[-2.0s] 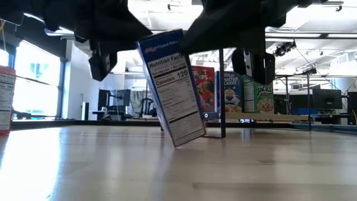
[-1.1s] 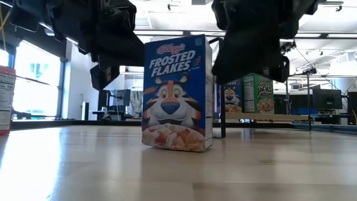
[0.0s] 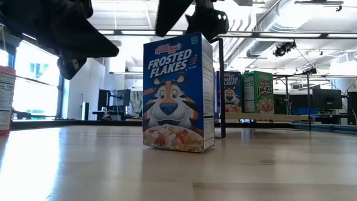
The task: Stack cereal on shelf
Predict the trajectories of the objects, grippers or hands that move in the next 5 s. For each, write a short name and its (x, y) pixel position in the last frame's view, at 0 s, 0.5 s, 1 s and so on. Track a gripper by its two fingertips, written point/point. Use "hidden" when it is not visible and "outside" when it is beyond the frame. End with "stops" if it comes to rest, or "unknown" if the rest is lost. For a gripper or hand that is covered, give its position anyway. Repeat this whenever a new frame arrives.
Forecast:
blue Frosted Flakes box: (178, 93) (179, 93) (181, 94) (205, 74) (235, 49) (264, 24) (245, 77) (243, 88) stops
robot's left gripper: (117, 52)/(117, 52) (114, 51)/(114, 51) (112, 50)/(112, 50) (109, 48)/(109, 48) (104, 46)/(104, 46) (104, 34)/(104, 34) (112, 39)/(112, 39) stops
robot's right gripper: (165, 34)/(184, 57) (174, 54)/(190, 70) (181, 57)/(193, 69) (180, 31)/(187, 47) outside outside/(261, 4) (251, 62)/(243, 63) (246, 71)/(238, 71) (244, 71)/(236, 70) (243, 70)/(235, 69) (253, 44)/(248, 44)

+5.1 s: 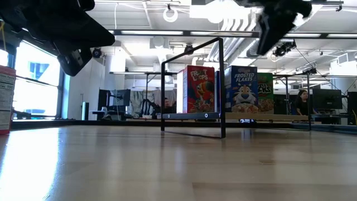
red Froot Loops box: (2, 100) (2, 100) (2, 100) (2, 100) (2, 100) (2, 100) (3, 98) hidden hidden hidden (6, 128)
robot's left gripper: (112, 39)/(112, 39) (118, 42)/(118, 42) (118, 42)/(118, 42) (120, 34)/(120, 34) (26, 6)/outside (13, 58)/outside (21, 76)/outside outside outside outside outside
robot's right gripper: (259, 53)/(256, 53) (252, 95)/(252, 95) (249, 98)/(249, 98) (244, 92)/(244, 92) (251, 69)/(251, 69) (255, 65)/(255, 65) (255, 65)/(255, 65) (257, 64)/(257, 64) (276, 54)/(276, 54) (280, 50)/(279, 50) (281, 48)/(281, 49)

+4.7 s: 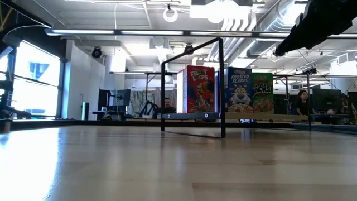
red Froot Loops box: hidden (6, 128) (6, 128) (62, 136) (106, 141) (107, 141) (110, 142) (114, 143) (145, 141) (143, 145) (165, 136)
robot's left gripper: outside (34, 41)/(32, 38) outside (64, 84)/(64, 84) (8, 100)/(8, 100) (60, 148)/(60, 148) (95, 126)/(95, 126) outside (64, 135)/(64, 134) (41, 136)/(41, 135) (90, 125)/(90, 124)
robot's right gripper: (280, 50)/(280, 50) (281, 45)/(281, 45) (286, 38)/(286, 39) (284, 32)/(284, 33) (246, 39)/(245, 45) (169, 117)/(169, 118) (138, 106)/(138, 106) (142, 120)/(142, 120) (143, 125)/(143, 125) (153, 143)/(153, 143) (146, 138)/(146, 138)

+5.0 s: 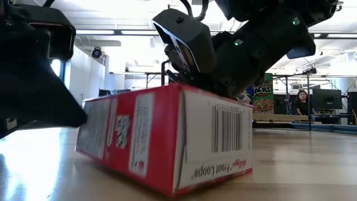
red Froot Loops box: (165, 136) (160, 96) (156, 88) (145, 75) (101, 44) (105, 64) (109, 84) (100, 84) (93, 84) (92, 82) (90, 81)
robot's left gripper: (90, 125)/(90, 124) (104, 87)/(104, 86) (115, 61)/(116, 61) (119, 52)/(119, 52) outside (99, 17)/(99, 17) (88, 21)/(84, 21) outside outside outside (3, 19)/outside
robot's right gripper: (146, 138)/(146, 138) (142, 100)/(142, 100) (141, 79)/(141, 79) (145, 61)/(145, 61) (146, 62)/(148, 63) (144, 56)/(151, 57) (148, 64)/(158, 65) (170, 39)/(177, 50) outside outside/(125, 1) (99, 1)/(106, 41)

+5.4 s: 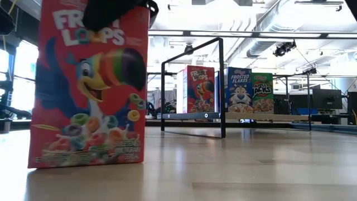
red Froot Loops box: (89, 80) (104, 27) (155, 3) (218, 6) (224, 38) (219, 66) (214, 78) (214, 83) (213, 87) stops
robot's left gripper: outside outside (60, 49)/(60, 49) (99, 48)/(99, 48) (110, 32)/(110, 32) (118, 44)/(118, 44) (119, 44)/(119, 44) (119, 44)/(119, 44) (118, 44)/(118, 44) (127, 47)/(127, 47) (137, 45)/(137, 45)
robot's right gripper: (98, 24)/(103, 45) (102, 7)/(103, 27) outside outside (225, 16)/(220, 22) (222, 51)/(217, 54) (215, 64)/(210, 65) (214, 63)/(207, 65) (241, 50)/(236, 53) (226, 81)/(226, 81) (220, 68)/(220, 69)

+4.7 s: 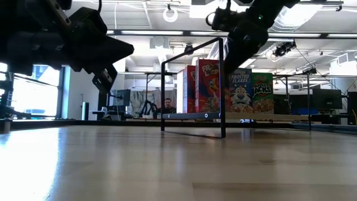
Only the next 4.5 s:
robot's left gripper: (132, 50)/(132, 50) (133, 46)/(133, 46) (125, 67)/(125, 67) (116, 67)/(116, 67) (104, 62)/(104, 62) (97, 52)/(97, 52) stops
robot's right gripper: (220, 78)/(219, 78) (234, 61)/(234, 61) (274, 33)/(274, 33) (287, 28)/(287, 28) (277, 44)/(277, 44) (273, 58)/(273, 58) stops

